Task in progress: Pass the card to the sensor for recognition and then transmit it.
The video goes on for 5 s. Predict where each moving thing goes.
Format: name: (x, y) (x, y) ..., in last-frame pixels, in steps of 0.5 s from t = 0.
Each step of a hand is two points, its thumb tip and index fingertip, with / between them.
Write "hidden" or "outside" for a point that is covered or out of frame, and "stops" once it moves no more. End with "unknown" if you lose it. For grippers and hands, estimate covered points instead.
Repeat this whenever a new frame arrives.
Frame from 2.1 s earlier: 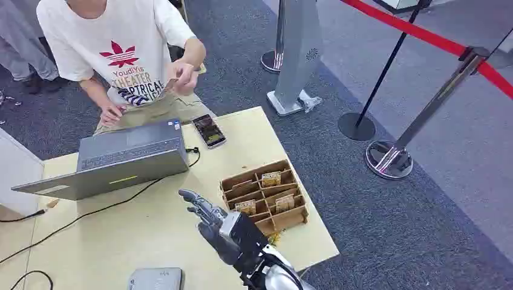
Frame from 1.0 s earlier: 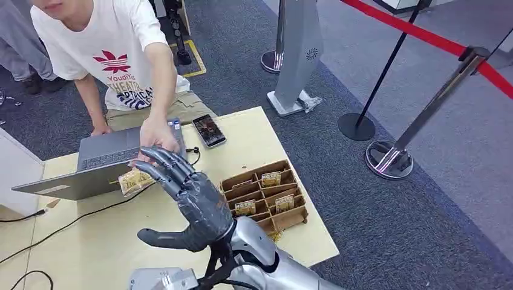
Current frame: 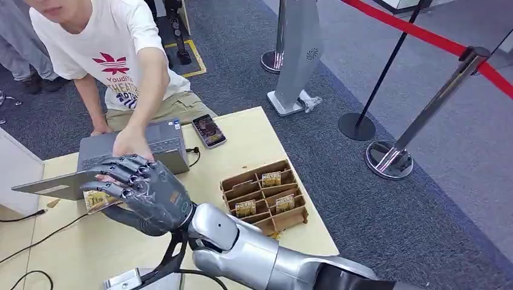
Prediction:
yellow hotel card: (103, 199) (98, 203) (88, 209) (63, 266) hidden hidden hidden (159, 275) (160, 265) (167, 269) (176, 275)
robot hand: (102, 208)/(82, 187) (97, 207)/(90, 199) (86, 208)/(78, 202) (63, 266)/(50, 259) (86, 288)/(76, 284) (130, 289)/(121, 283) (152, 283)/(144, 270) (158, 267)/(152, 254) (160, 256)/(155, 242) (167, 260)/(161, 246) (175, 265)/(168, 251)
human hand on the right: (112, 182)/(121, 188) (119, 177)/(128, 185) (171, 99)/(178, 110) (229, 128)/(237, 129) (239, 134)/(247, 132) stops

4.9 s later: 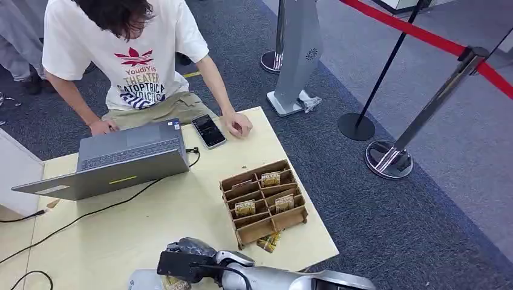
yellow hotel card: (176, 278) (176, 261) (170, 229) (159, 188) (148, 147) (148, 115) (151, 113) (165, 111) (195, 91) (233, 119) (248, 131)
robot hand: (175, 268)/(168, 254) (176, 252)/(169, 240) (173, 220)/(167, 209) (168, 178)/(162, 166) (163, 135)/(156, 124) (153, 107)/(148, 97) (150, 116)/(142, 104) (159, 126)/(158, 103) (152, 146)/(167, 88) (163, 153)/(174, 105) (181, 164)/(187, 125)
human hand on the left: (117, 126)/(111, 132) (118, 126)/(111, 132) (117, 126)/(111, 132) (115, 126)/(109, 133) (114, 126)/(108, 133) (114, 126)/(108, 133) (114, 126)/(107, 133) (114, 126)/(107, 133) (116, 123)/(110, 131) (128, 112)/(125, 121) (137, 110)/(135, 121)
human hand on the right: (238, 135)/(244, 134) (238, 134)/(245, 134) (231, 129)/(238, 132) (219, 122)/(227, 128) (207, 115)/(216, 124) (167, 111)/(177, 121) (132, 111)/(136, 127) (154, 108)/(156, 121) (192, 88)/(200, 100) (229, 113)/(236, 116) (244, 124)/(250, 123)

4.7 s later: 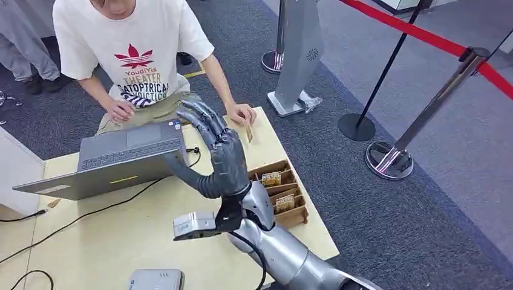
robot hand: (168, 155)/(177, 111) (190, 170)/(193, 135) (212, 184)/(209, 158) (222, 193)/(216, 173) (223, 198)/(217, 183) (224, 198)/(217, 181) (229, 195)/(222, 177) (238, 192)/(231, 174) (246, 191)/(242, 181) (250, 192)/(246, 185) (248, 184)/(244, 177)
human hand on the left: (133, 107)/(131, 117) (140, 112)/(138, 123) (146, 116)/(144, 129) (139, 121)/(134, 133) (121, 126)/(114, 135) (115, 129)/(108, 135) stops

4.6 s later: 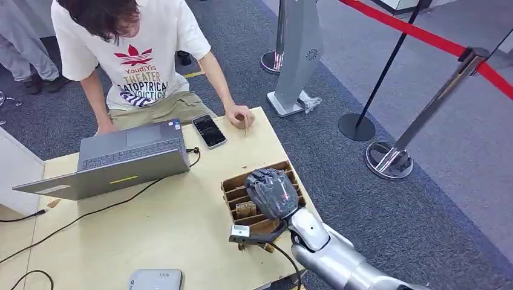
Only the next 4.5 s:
yellow hotel card: hidden hidden hidden (238, 155) (228, 131) (207, 124) (191, 102) (220, 107) (244, 115) (244, 115)
wooden card organizer: (265, 203) (263, 199) (261, 196) stops
robot hand: (251, 192)/(247, 185) (248, 182)/(244, 175) (245, 172)/(241, 165) (240, 160)/(236, 153) (234, 136)/(230, 130) (213, 127)/(207, 122) (199, 141)/(191, 100) (187, 175)/(188, 116) (180, 211)/(188, 143) (181, 230)/(188, 160)
human hand on the left: (115, 129)/(110, 135) (115, 129)/(110, 135) (115, 129)/(110, 135) (115, 129)/(110, 135) (115, 129)/(110, 135) (115, 129)/(110, 135) (115, 129)/(110, 135) (115, 129)/(110, 135) (123, 120)/(118, 127) (134, 107)/(130, 116)
human hand on the right: (242, 126)/(248, 123) (243, 126)/(250, 122) (243, 126)/(253, 121) (244, 127)/(256, 121) (224, 117)/(236, 119) (202, 120)/(212, 117) (190, 97)/(198, 101) (220, 109)/(226, 111) (243, 122)/(249, 121) (243, 122)/(249, 120)

